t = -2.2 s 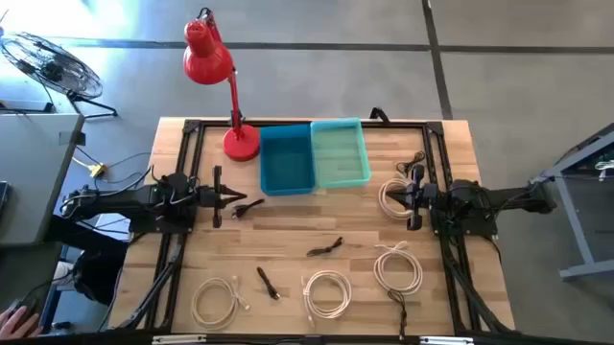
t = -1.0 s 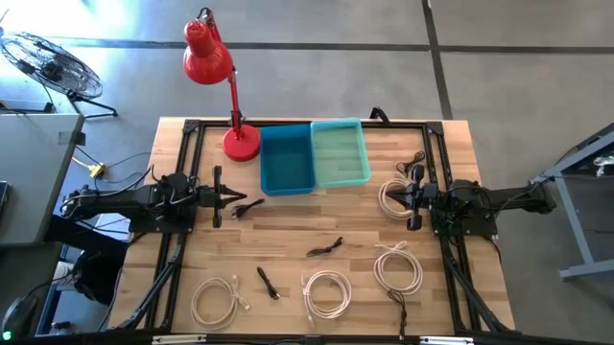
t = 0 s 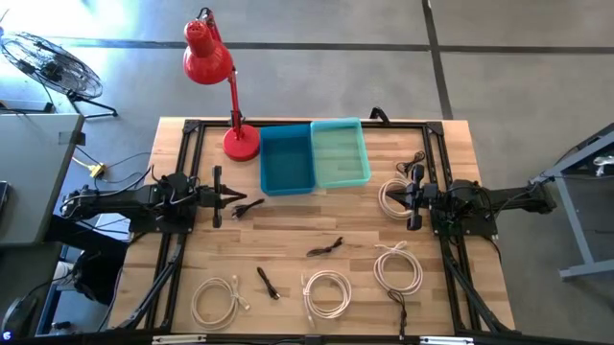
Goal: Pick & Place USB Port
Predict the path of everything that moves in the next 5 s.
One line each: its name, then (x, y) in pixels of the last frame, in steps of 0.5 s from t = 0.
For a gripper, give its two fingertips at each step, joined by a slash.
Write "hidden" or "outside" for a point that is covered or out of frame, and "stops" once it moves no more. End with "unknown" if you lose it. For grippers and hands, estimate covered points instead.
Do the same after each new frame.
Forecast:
robot's left gripper: (247, 198)/(247, 198) (247, 191)/(247, 191) (247, 194)/(247, 195) (246, 196)/(246, 196) (246, 190)/(246, 190) (242, 174)/(242, 174) (245, 184)/(245, 184) (246, 189)/(246, 189) (247, 192)/(247, 192) stops
robot's right gripper: (386, 194)/(386, 194) (386, 194)/(386, 194) (392, 181)/(392, 181) (404, 163)/(409, 155) (417, 143)/(430, 137) (405, 137)/(417, 135) (404, 151)/(416, 150) (416, 161)/(429, 161) (404, 168)/(416, 170) (401, 168)/(412, 169) (407, 169)/(409, 169)

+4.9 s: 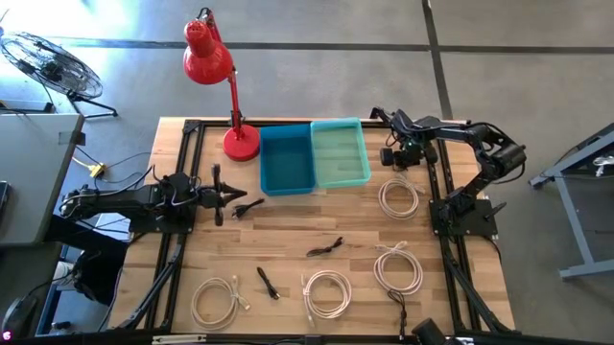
black USB cable: (408, 162) (400, 150) (390, 145) (358, 171) (322, 198) (316, 196) (310, 194) (309, 192) (299, 173) (294, 159) (296, 157)
robot's left gripper: (247, 194)/(247, 194) (247, 201)/(247, 201) (244, 205)/(244, 206) (245, 180)/(245, 194) (265, 180)/(264, 196) (300, 188)/(296, 204) (316, 189)/(312, 205) (317, 196)/(316, 197) (304, 169)/(304, 170) (301, 152)/(301, 153) (301, 149)/(301, 150)
robot's right gripper: (406, 169)/(409, 169) (410, 164)/(413, 164) (390, 155)/(391, 154) (357, 182)/(357, 179) (321, 202)/(321, 199) (312, 199)/(312, 197) (311, 196)/(311, 193) (312, 197)/(312, 187) (347, 178)/(354, 163) (369, 172)/(377, 156) (369, 179)/(376, 163)

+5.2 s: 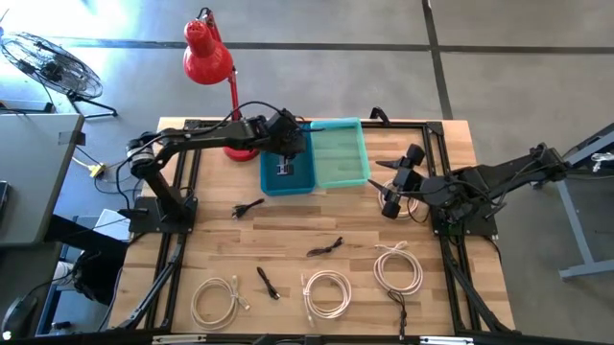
coiled white cable: (399, 197) (399, 197) (399, 197) (399, 197) (399, 197) (399, 197) (399, 197) (399, 200) (386, 180) (354, 155) (339, 143)
robot's left gripper: (300, 150)/(300, 151) (297, 148)/(297, 157) (297, 143)/(296, 155) (276, 193)/(271, 205) (269, 186)/(264, 200) (255, 185)/(254, 200) (247, 194)/(248, 208) (229, 179)/(232, 192) (228, 182)/(232, 194) (230, 183)/(233, 195) (230, 191)/(232, 203)
robot's right gripper: (368, 180)/(375, 164) (367, 188)/(373, 172) (367, 190)/(373, 173) (390, 188)/(398, 176) (396, 209)/(405, 199) (391, 218)/(398, 207) (389, 217)/(393, 205) (392, 215)/(393, 213) (384, 199)/(384, 198) (346, 167)/(347, 166) (330, 164)/(331, 163)

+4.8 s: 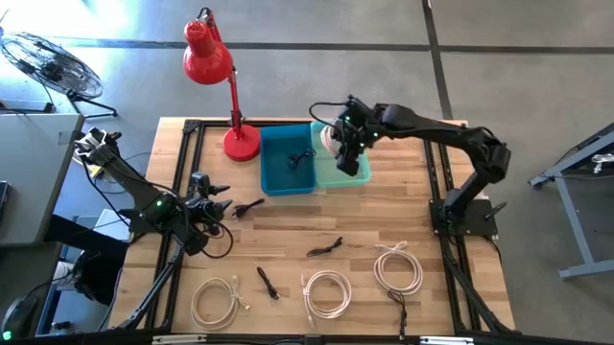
coiled white cable: (335, 140) (346, 147) stops
black USB cable: (248, 208) (248, 208) (248, 208) (248, 208) (248, 208) (248, 208) (248, 208) (243, 211) (248, 201) (261, 180) (278, 158)
robot's left gripper: (230, 188)/(232, 200) (232, 193)/(234, 205) (233, 192)/(234, 205) (233, 199)/(236, 212) (235, 198)/(232, 211) (241, 201)/(240, 213) (244, 201)/(244, 213) (244, 211)/(243, 212) (234, 206)/(234, 208) (267, 175)/(267, 177) (281, 156)/(281, 158)
robot's right gripper: (336, 159)/(336, 158) (339, 157)/(339, 156) (341, 154)/(345, 147) (342, 154)/(348, 145) (343, 157)/(347, 146) (342, 173)/(345, 161) (345, 179)/(348, 167) (344, 188)/(346, 175) (356, 187)/(358, 174) (364, 183)/(368, 170) (380, 184)/(385, 172)

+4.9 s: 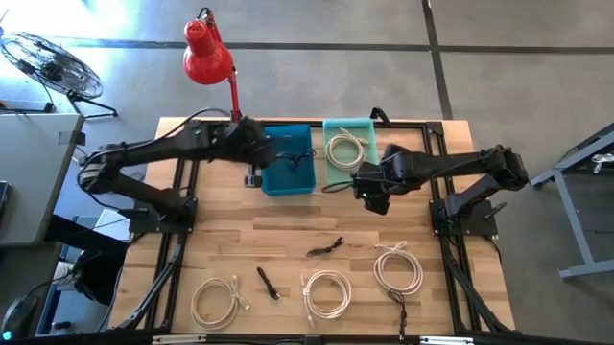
black USB cable: (275, 156) (289, 165) (292, 172) stops
coiled white cable: (398, 270) (398, 270) (398, 270) (398, 270) (398, 270) (397, 272) (395, 273) (387, 252) (369, 207) (355, 170) (353, 165)
robot's left gripper: (276, 155)/(276, 158) (290, 164)/(289, 165) (291, 161)/(288, 174) (301, 177)/(295, 192) (286, 202)/(278, 218) (275, 187)/(272, 204) (273, 187)/(271, 205) (256, 174)/(256, 192) (236, 167)/(237, 185) stops
robot's right gripper: (379, 183)/(384, 171) (379, 190)/(384, 177) (379, 192)/(384, 179) (400, 211)/(406, 200) (398, 245)/(404, 236) (400, 267)/(405, 259) (405, 259)/(410, 253) (400, 247)/(401, 246) (375, 212)/(376, 211) (367, 145)/(368, 144) (360, 134)/(361, 134)

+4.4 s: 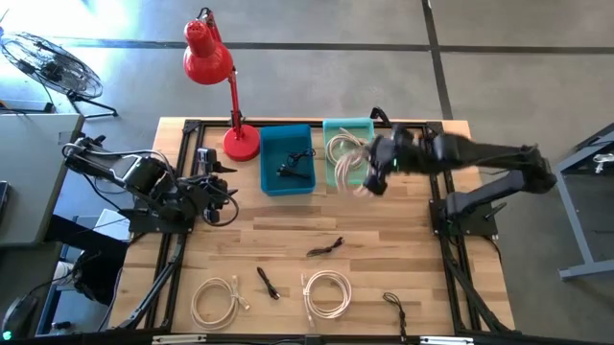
coiled white cable: (355, 171) (353, 166) (351, 161) (349, 156) stops
black USB cable: (395, 312) (395, 312) (395, 312) (395, 312) (395, 312) (395, 312) (395, 312) (395, 312) (398, 312) (391, 290) (377, 252)
robot's left gripper: (237, 170)/(238, 188) (237, 167)/(238, 185) (237, 166)/(238, 185) (234, 169)/(235, 187) (236, 175)/(235, 193) (241, 177)/(239, 195) (244, 180)/(243, 197) (248, 185)/(246, 202) (251, 193)/(248, 209) (254, 191)/(251, 208) (267, 194)/(263, 209)
robot's right gripper: (367, 159)/(368, 158) (362, 132)/(362, 132) (360, 141)/(360, 140) (359, 141)/(365, 132) (363, 132)/(370, 120) (389, 190)/(393, 179) (396, 259)/(402, 249) (399, 306)/(406, 297) (399, 306)/(406, 296) (399, 292)/(399, 291) (380, 242)/(380, 242)

